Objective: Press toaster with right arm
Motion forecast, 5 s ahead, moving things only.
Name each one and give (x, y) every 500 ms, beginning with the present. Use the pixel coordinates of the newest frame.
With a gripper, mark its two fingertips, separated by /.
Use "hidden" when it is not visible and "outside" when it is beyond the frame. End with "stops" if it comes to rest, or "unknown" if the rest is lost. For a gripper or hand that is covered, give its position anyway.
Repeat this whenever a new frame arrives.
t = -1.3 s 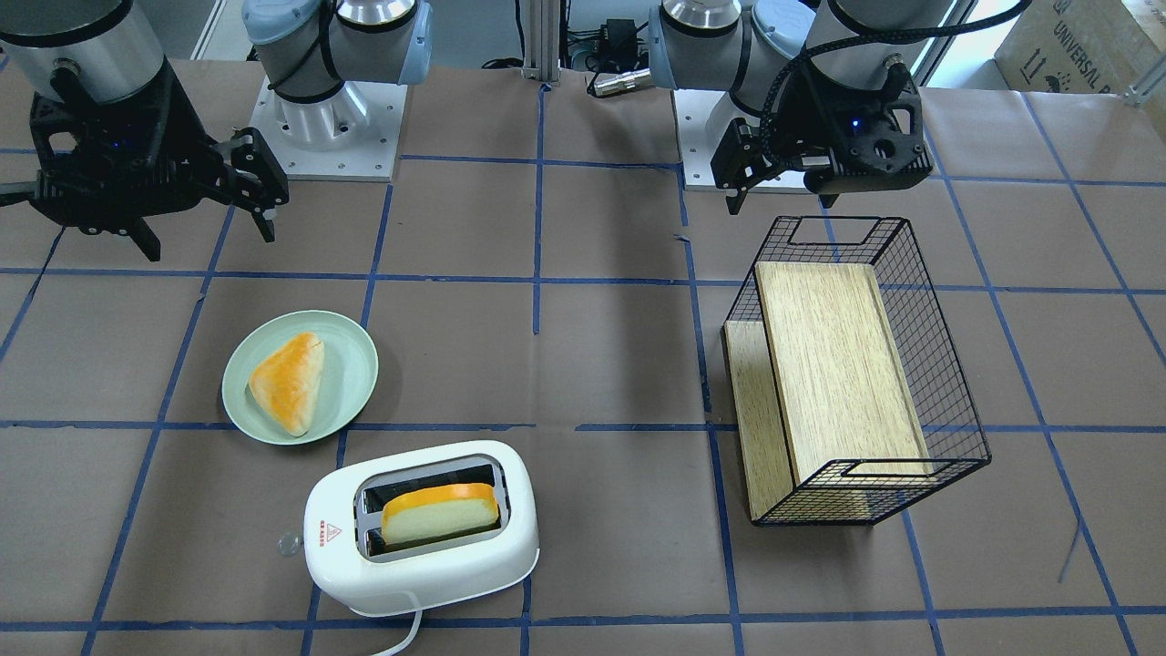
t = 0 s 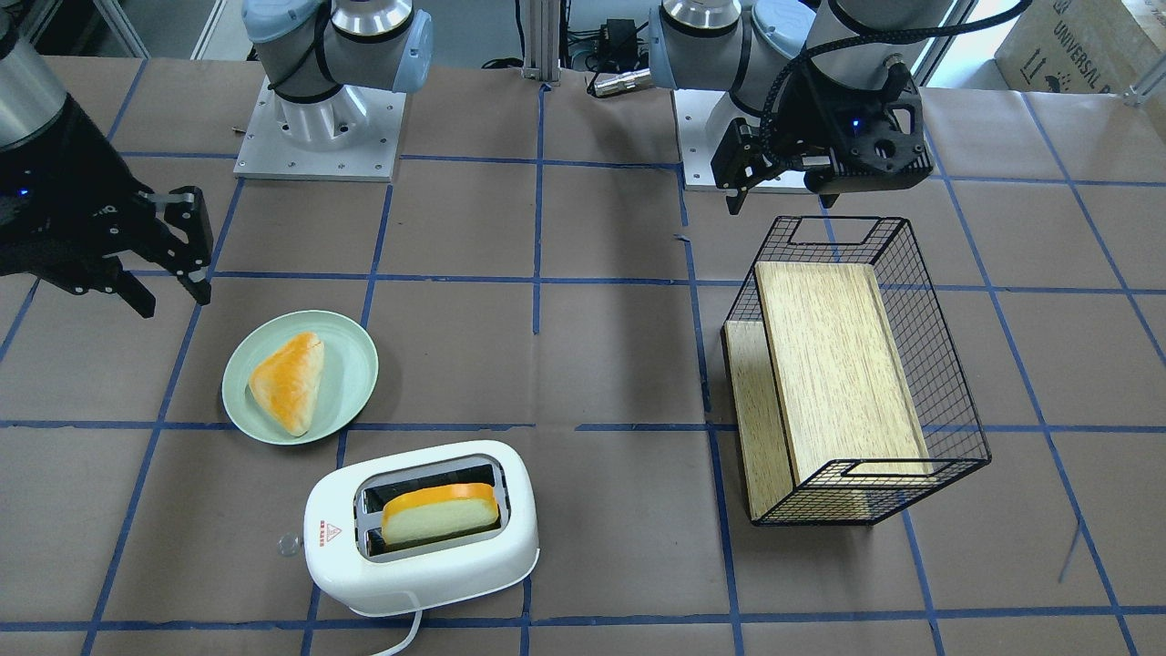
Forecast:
robot's right gripper: (215, 300)/(153, 314) (174, 412)/(173, 412) (225, 514)/(225, 515) (272, 538)/(272, 538) (296, 547)/(296, 547) (299, 553)/(299, 553) (300, 554)/(299, 554) (302, 559)/(301, 559) (302, 563)/(301, 563) (246, 558)/(231, 565) (208, 496)/(112, 532)

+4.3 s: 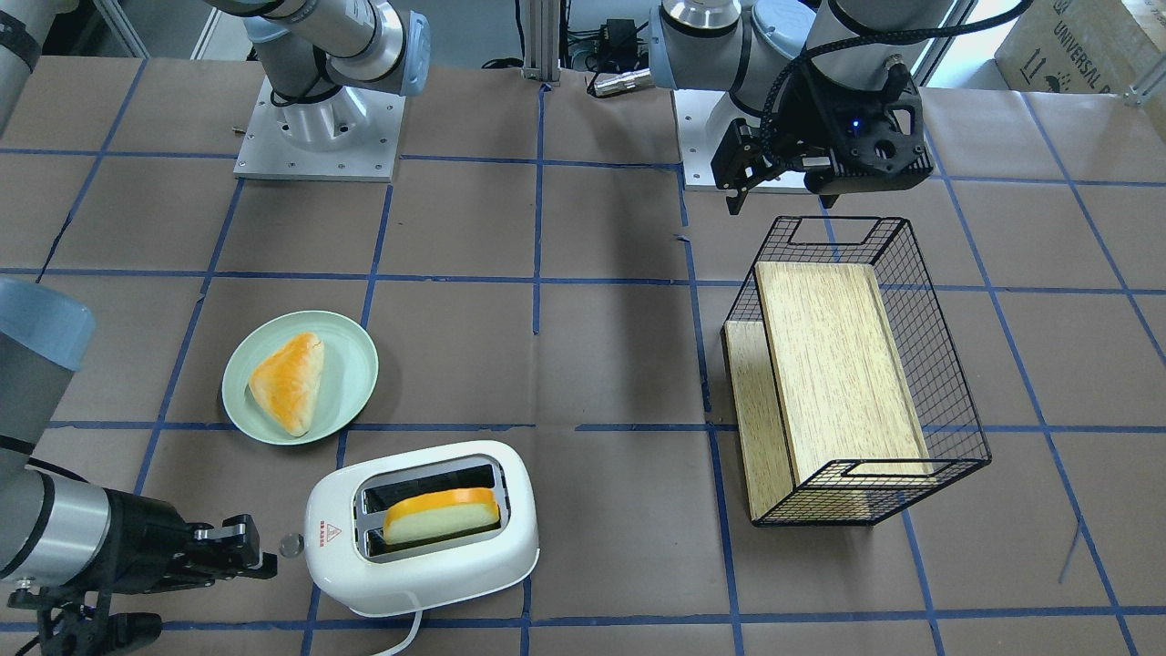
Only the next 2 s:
robot's right gripper: (277, 566)/(275, 567) (213, 517)/(139, 545) (246, 382)/(136, 422) (274, 244)/(172, 277) (280, 209)/(182, 240)

